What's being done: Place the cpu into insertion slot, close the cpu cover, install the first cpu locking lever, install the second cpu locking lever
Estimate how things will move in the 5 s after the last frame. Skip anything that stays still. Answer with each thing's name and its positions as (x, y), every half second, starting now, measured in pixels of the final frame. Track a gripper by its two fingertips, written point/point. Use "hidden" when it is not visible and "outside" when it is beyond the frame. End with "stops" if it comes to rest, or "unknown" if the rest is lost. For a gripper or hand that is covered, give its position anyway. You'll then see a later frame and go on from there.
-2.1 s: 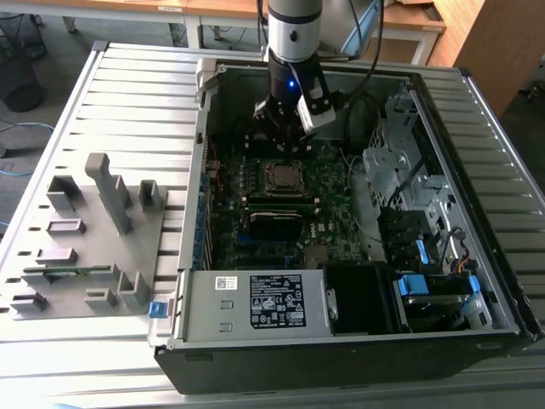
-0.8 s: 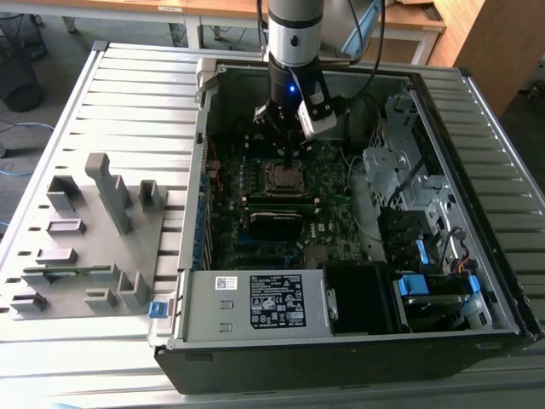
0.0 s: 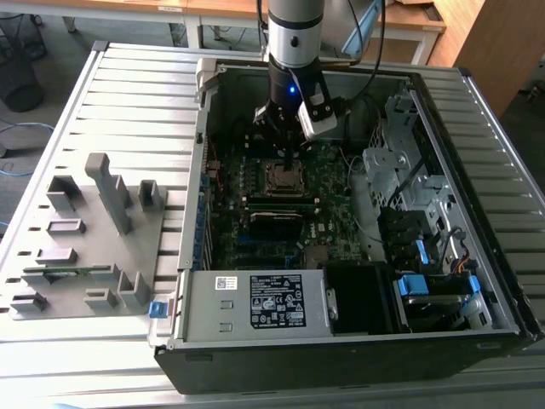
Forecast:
gripper: (275, 174)/(275, 174) (275, 175)/(275, 175) (275, 176)/(275, 176) (276, 178)/(276, 178) (275, 178)/(275, 178) (274, 179)/(274, 179) (272, 182)/(271, 182) stops

